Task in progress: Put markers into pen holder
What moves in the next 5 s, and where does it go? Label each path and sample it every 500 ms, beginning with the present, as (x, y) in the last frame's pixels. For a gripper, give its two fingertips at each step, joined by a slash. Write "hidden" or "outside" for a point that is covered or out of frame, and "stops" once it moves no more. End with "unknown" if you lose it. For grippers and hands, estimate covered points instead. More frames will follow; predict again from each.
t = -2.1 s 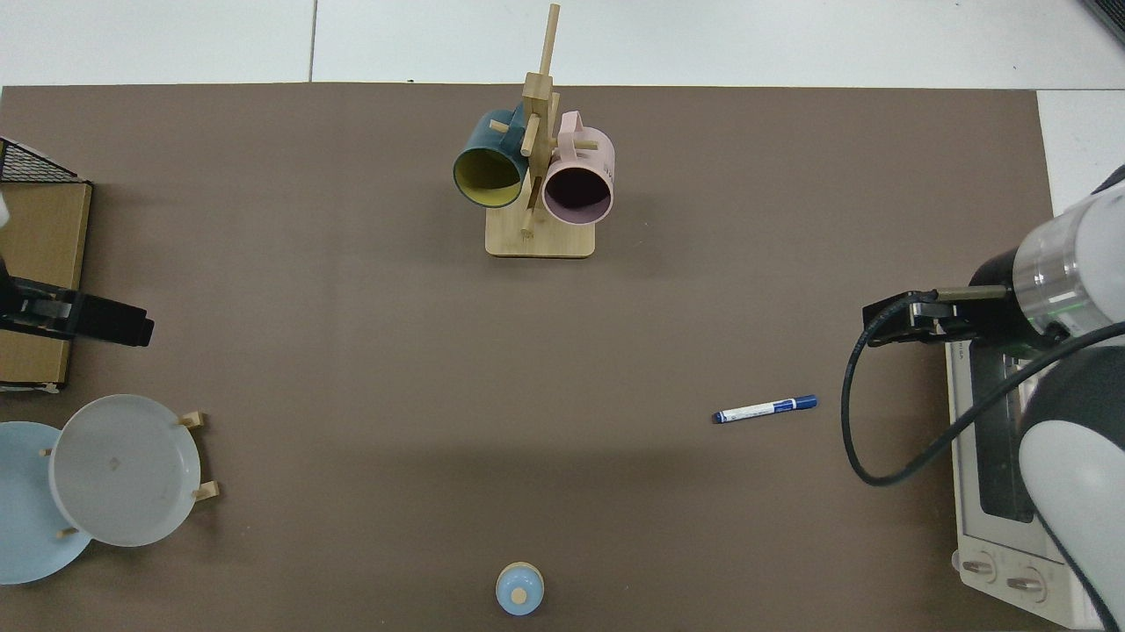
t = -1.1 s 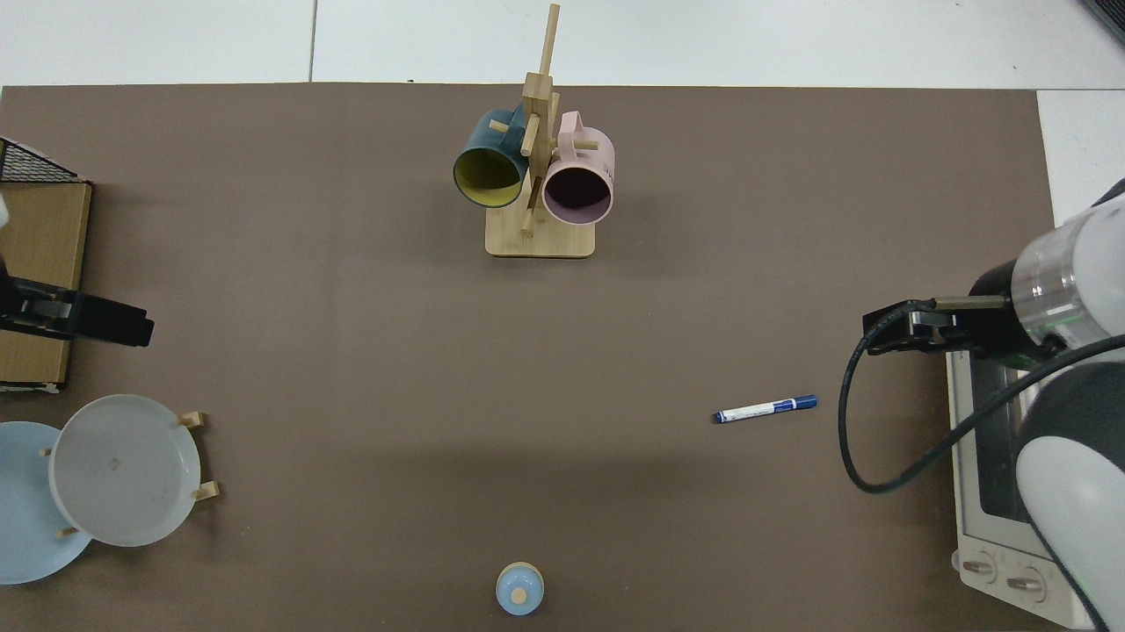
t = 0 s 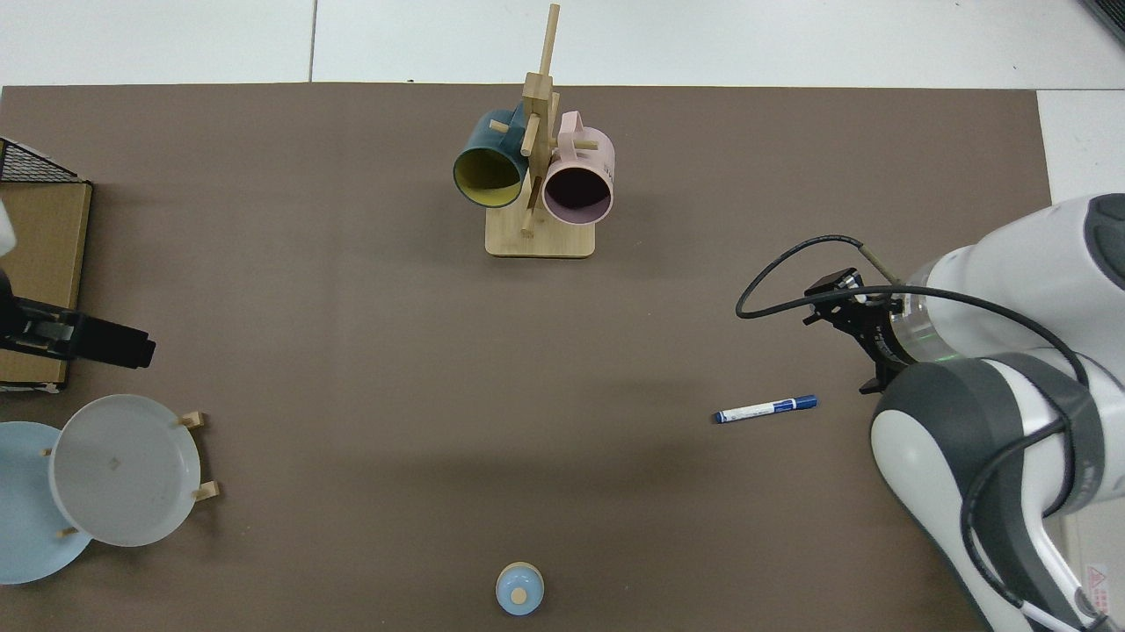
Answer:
blue and white marker: (765, 409) (765, 409) (765, 409) (765, 409) (765, 409) (765, 409) (764, 407) (763, 401) (762, 399) (715, 411) (598, 441)
robot's left gripper: (142, 354)/(41, 335) (140, 367)/(39, 348) (146, 374)/(46, 354) (147, 377)/(48, 358) (147, 377)/(49, 358) (148, 378)/(50, 358) (151, 383)/(54, 364) (151, 382)/(52, 363) (167, 385)/(70, 362) (178, 389)/(84, 359) (257, 412)/(184, 353)
robot's right gripper: (872, 386)/(816, 322) (819, 390)/(791, 323) (805, 400)/(786, 335) (797, 419)/(780, 357) (786, 432)/(768, 372) (785, 434)/(769, 378) (777, 409)/(773, 396) (776, 405)/(773, 393) (790, 388)/(785, 375) (763, 405)/(757, 390) (631, 440)/(628, 423)

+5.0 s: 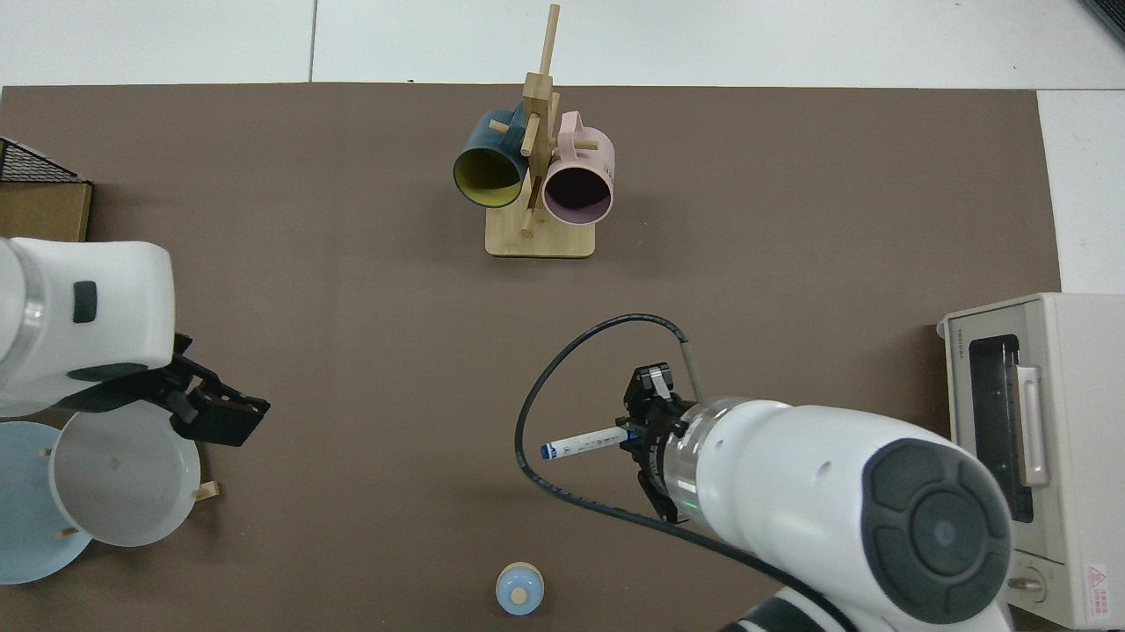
blue and white marker: (599, 441) (537, 450) (511, 430) (502, 421) (501, 425) (503, 429) (505, 425) (506, 419) (504, 416) (493, 408) (476, 386)
robot's left gripper: (255, 412)/(182, 353) (318, 430)/(289, 335) (459, 467)/(444, 371) (505, 463)/(491, 374) (515, 461)/(503, 384) (508, 454)/(499, 391) (512, 436)/(506, 402) (512, 429)/(509, 411) (510, 426)/(507, 408) (504, 419)/(501, 402) (467, 398)/(463, 381)
robot's right gripper: (633, 440)/(629, 423) (566, 447)/(562, 431) (545, 429)/(541, 412) (533, 420)/(530, 403) (537, 428)/(534, 411) (543, 431)/(539, 414) (544, 424)/(540, 407) (545, 421)/(541, 404) (545, 424)/(541, 400) (555, 456)/(537, 368) (572, 463)/(540, 376)

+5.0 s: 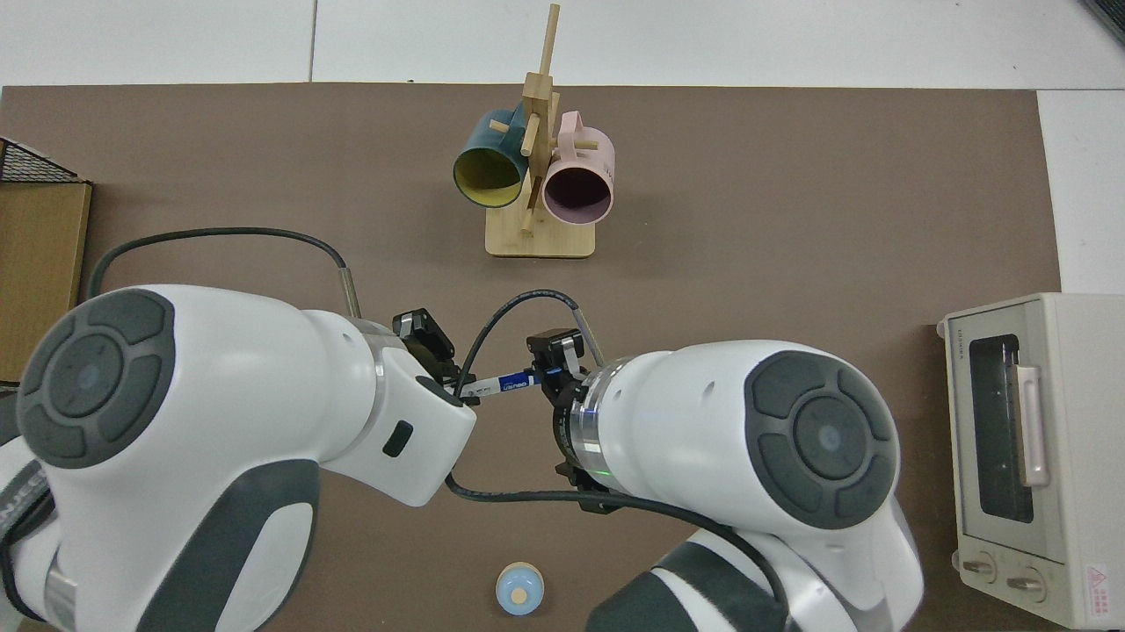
blue and white marker: (480, 388) (439, 365) (361, 361) (305, 353) (261, 352) (154, 349) hidden hidden hidden hidden hidden
robot's left gripper: (471, 400)/(467, 383) (405, 389)/(400, 373) (324, 391)/(315, 376) (266, 388)/(255, 374) (219, 390)/(207, 375) (125, 397)/(112, 382) outside outside stops
robot's right gripper: (567, 463)/(538, 375) (683, 430)/(625, 357) (821, 377)/(736, 340) (908, 326)/(815, 322) (942, 294)/(845, 295) (948, 273)/(850, 275) (954, 280)/(857, 281) (955, 289)/(857, 290) (962, 295)/(862, 291) (969, 301)/(868, 290) (969, 301)/(868, 290)

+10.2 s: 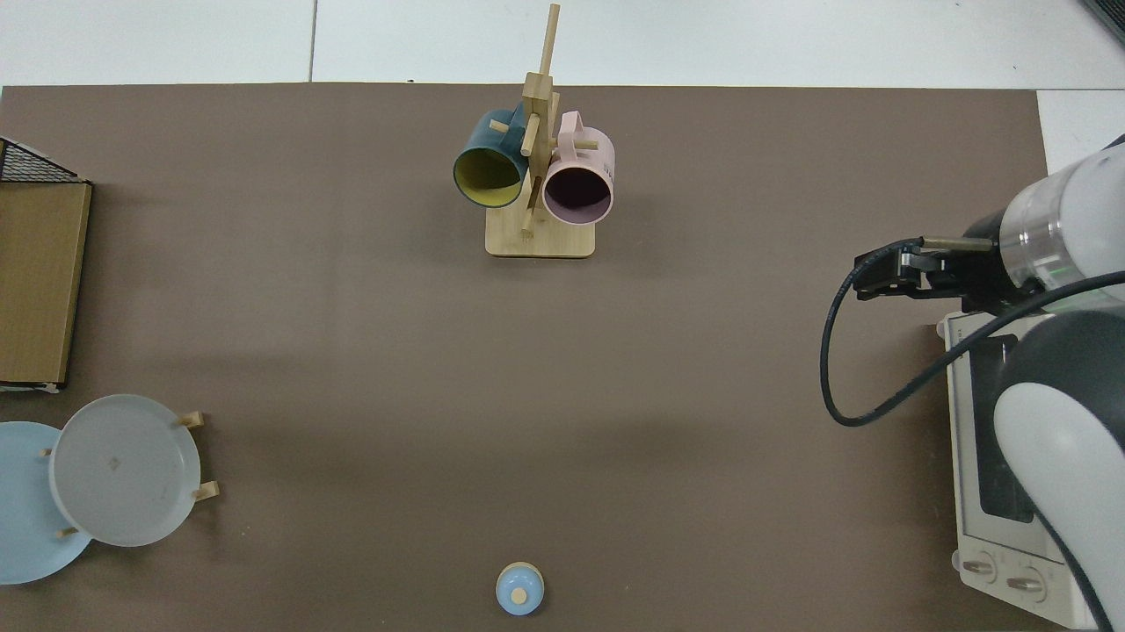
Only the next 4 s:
robot's left gripper: outside (63, 328)/outside (193, 335)/(103, 297) (156, 345)/(61, 314) (127, 354)/(31, 327) (127, 332)/(30, 303) (105, 323)/(6, 299) (97, 322)/outside unknown

